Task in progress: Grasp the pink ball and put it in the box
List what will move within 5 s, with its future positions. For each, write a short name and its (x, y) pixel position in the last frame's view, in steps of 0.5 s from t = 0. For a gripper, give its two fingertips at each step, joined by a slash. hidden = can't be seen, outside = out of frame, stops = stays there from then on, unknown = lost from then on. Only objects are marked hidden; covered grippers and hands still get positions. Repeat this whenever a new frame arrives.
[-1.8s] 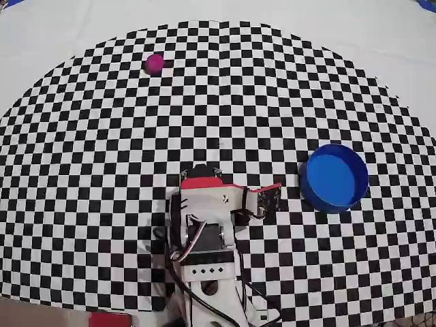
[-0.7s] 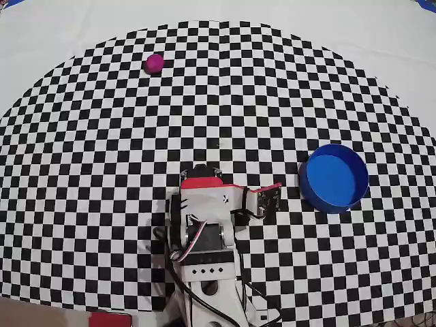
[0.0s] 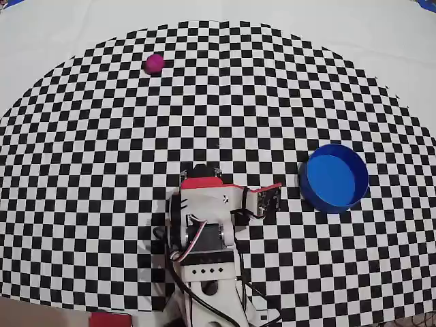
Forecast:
gripper: (205, 150)/(205, 150) (205, 150)/(205, 150) (205, 150)/(205, 150) (205, 141)/(205, 141) (204, 112)/(204, 112) (206, 100)/(206, 100) (206, 95)/(206, 95) (206, 95)/(206, 95) (207, 95)/(207, 95) (209, 95)/(209, 94) (214, 89)/(214, 89)

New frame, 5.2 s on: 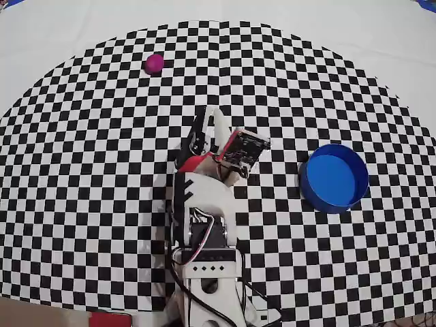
gripper: (216, 87)/(216, 87) (216, 84)/(216, 84) (214, 82)/(204, 83) (214, 83)/(183, 85) (214, 84)/(180, 86) (203, 85)/(169, 89) (176, 90)/(144, 98) (174, 91)/(142, 99) (173, 88)/(143, 96) (170, 75)/(141, 83) (172, 65)/(144, 72)

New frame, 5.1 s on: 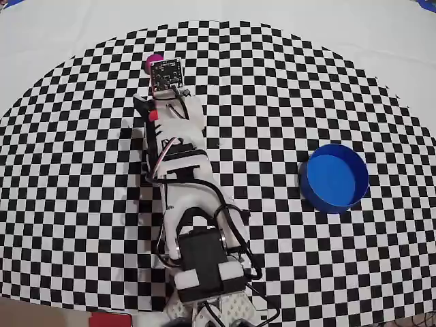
gripper: (172, 63)/(144, 69) (170, 57)/(144, 63) (169, 50)/(143, 57) (168, 47)/(143, 53) (167, 44)/(143, 50) (167, 40)/(143, 46) (168, 37)/(145, 42) (167, 36)/(144, 42) (172, 36)/(148, 41) stops

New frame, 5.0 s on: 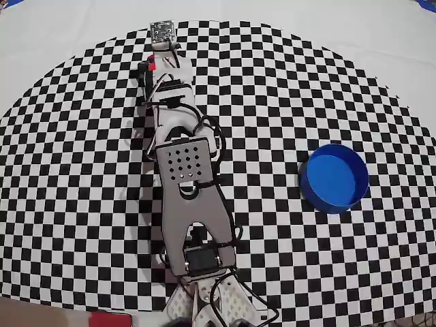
gripper: (171, 36)/(149, 41) (170, 35)/(148, 40) (165, 34)/(143, 40) (164, 37)/(142, 43) (165, 37)/(143, 42) (167, 36)/(144, 42) (169, 38)/(147, 43) (168, 36)/(146, 41) (168, 36)/(146, 41) (168, 37)/(147, 42) (170, 36)/(159, 38)

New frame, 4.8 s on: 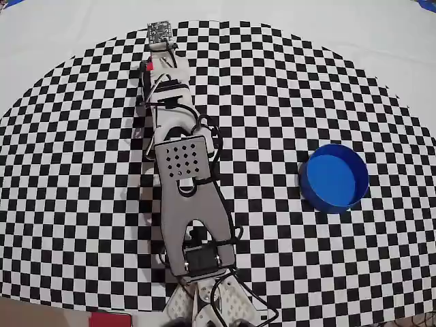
gripper: (169, 37)/(152, 41) (170, 36)/(159, 38) (170, 36)/(159, 38) (172, 24)/(160, 26) (185, 18)/(172, 20) (206, 17)/(193, 18) (227, 22)/(213, 22) (259, 31)/(244, 30) (294, 47)/(279, 43) (322, 63)/(307, 58) (348, 82)/(334, 74)

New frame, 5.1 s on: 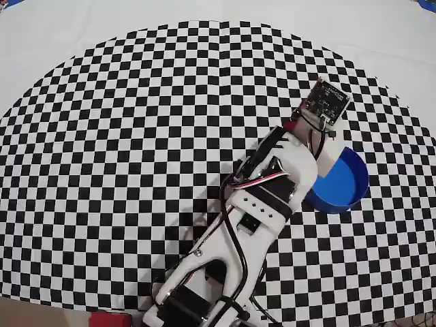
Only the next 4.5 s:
gripper: (354, 85)/(340, 77) (374, 105)/(361, 95) (380, 119)/(368, 109) (389, 131)/(377, 121) (384, 141)/(373, 131) (379, 148)/(369, 138) (374, 145)/(364, 135) stops

